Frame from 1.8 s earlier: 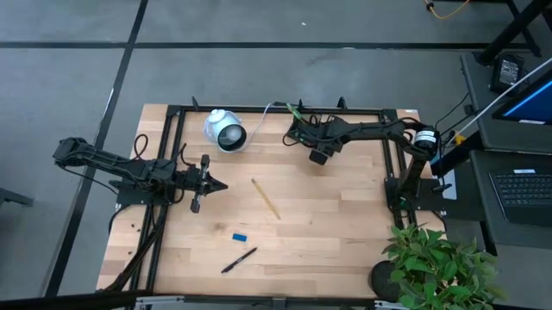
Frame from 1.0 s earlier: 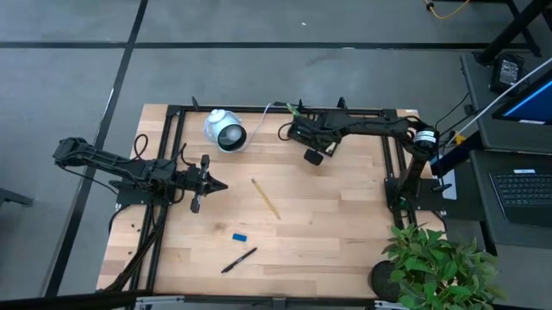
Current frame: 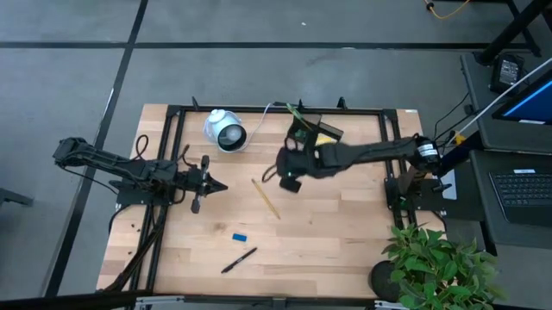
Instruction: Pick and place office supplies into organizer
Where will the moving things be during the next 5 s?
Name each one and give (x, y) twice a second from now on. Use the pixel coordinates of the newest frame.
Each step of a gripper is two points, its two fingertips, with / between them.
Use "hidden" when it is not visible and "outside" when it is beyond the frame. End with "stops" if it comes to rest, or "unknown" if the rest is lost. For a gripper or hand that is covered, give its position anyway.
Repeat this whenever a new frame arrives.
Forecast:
blue eraser: (240, 237) (240, 237) (240, 237) (240, 237) (240, 237) (240, 237) (240, 237) (241, 235) (244, 223) (252, 202) (261, 185)
robot's left gripper: (228, 188)/(228, 188) (226, 184)/(226, 186) (230, 197)/(229, 203) (234, 212)/(231, 220) (238, 233)/(234, 243) (240, 232)/(237, 242) (238, 233)/(236, 241) (237, 235)/(236, 239) (241, 227)/(240, 231) (252, 200)/(251, 204) (262, 181)/(262, 185)
robot's right gripper: (288, 156)/(288, 156) (274, 173)/(274, 173) (273, 177)/(273, 177) (283, 175)/(283, 175) (283, 177)/(283, 177) (283, 193)/(283, 193) (284, 196)/(284, 196) (284, 197)/(284, 196) (283, 195)/(283, 194) (282, 198)/(282, 193) (275, 188)/(276, 182)

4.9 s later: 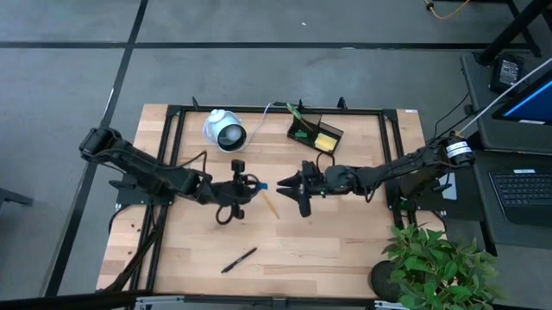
blue eraser: (260, 186) (264, 180) (266, 178) (267, 178) (267, 177) (268, 168) (277, 152) hidden hidden hidden hidden
robot's left gripper: (261, 184)/(261, 188) (265, 177)/(265, 181) (266, 176)/(266, 180) (266, 177)/(266, 181) (265, 175)/(265, 184) (252, 173)/(252, 182) (240, 171)/(240, 181) (239, 182)/(239, 188) stops
robot's right gripper: (277, 191)/(278, 184) (268, 182)/(270, 176) (267, 181)/(269, 175) (268, 178)/(268, 178) (268, 178)/(268, 177) (268, 172)/(268, 171) (278, 150)/(279, 150) (292, 139)/(293, 138) (302, 135)/(302, 134) stops

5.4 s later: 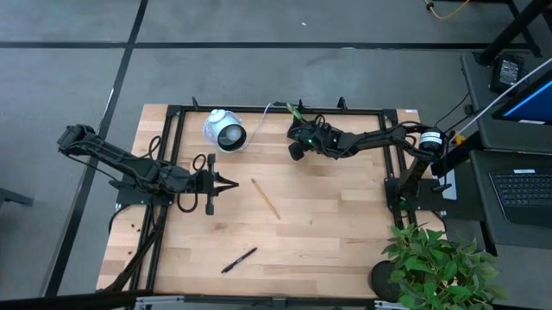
robot's left gripper: (239, 185)/(239, 185) (239, 184)/(239, 186) (238, 185)/(238, 186) (237, 192)/(237, 192) (234, 189)/(234, 189) (227, 186)/(227, 186) stops
robot's right gripper: (298, 137)/(302, 135) (294, 133)/(298, 130) (273, 149)/(274, 147) (269, 173)/(269, 172) (261, 192)/(261, 192) (260, 197)/(261, 194) (257, 195)/(260, 189) (260, 195)/(262, 188) (262, 194)/(264, 191) (263, 193)/(264, 192) (264, 189)/(265, 188)

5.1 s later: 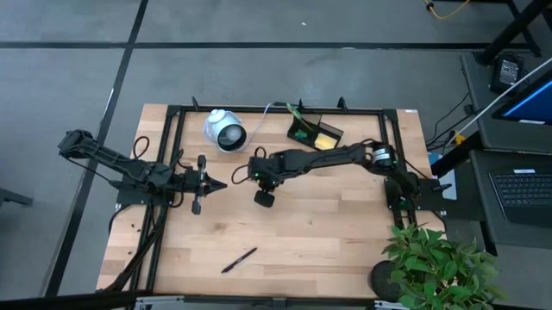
robot's right gripper: (262, 186)/(262, 185) (262, 163)/(262, 163) (266, 167)/(267, 166) (260, 165)/(260, 165) (257, 171)/(257, 171) (253, 181)/(253, 175) (252, 183)/(253, 175) (255, 183)/(256, 175) (259, 183)/(260, 177) (259, 182)/(259, 178) (259, 187)/(260, 183)

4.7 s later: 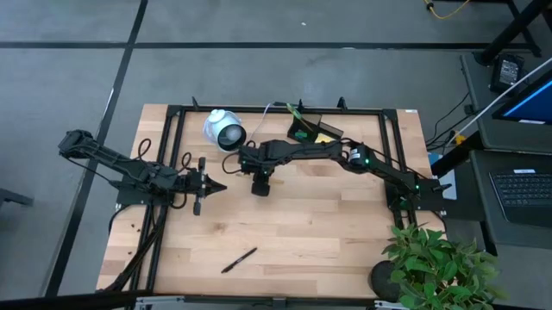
robot's right gripper: (259, 184)/(259, 180) (259, 188)/(260, 183) (259, 187)/(259, 186) (258, 186)/(258, 185) (258, 185)/(258, 183) (255, 181)/(255, 179) (255, 177)/(255, 175) (256, 167)/(256, 166) (262, 157)/(262, 156) (270, 149)/(270, 148) (274, 138)/(274, 138)

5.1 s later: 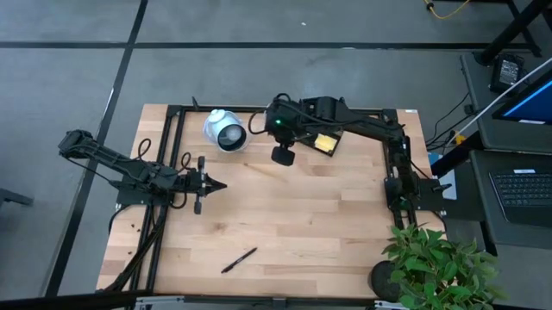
yellow pencil: hidden (258, 190) (250, 209) (245, 225) (239, 240) (239, 239) (240, 239) (240, 236) (241, 233) (242, 231) (253, 204)
robot's left gripper: (227, 186)/(227, 186) (229, 179)/(229, 179) (227, 189)/(227, 189) (225, 205)/(224, 209) (221, 228)/(218, 234) (225, 235)/(223, 241) (227, 232)/(224, 238) (225, 229)/(223, 235) (225, 229)/(224, 232) (226, 227)/(226, 228) (239, 204)/(239, 205)
robot's right gripper: (275, 138)/(275, 137) (274, 142)/(274, 142) (272, 152)/(272, 152) (271, 163)/(272, 162) (270, 173)/(270, 172) stops

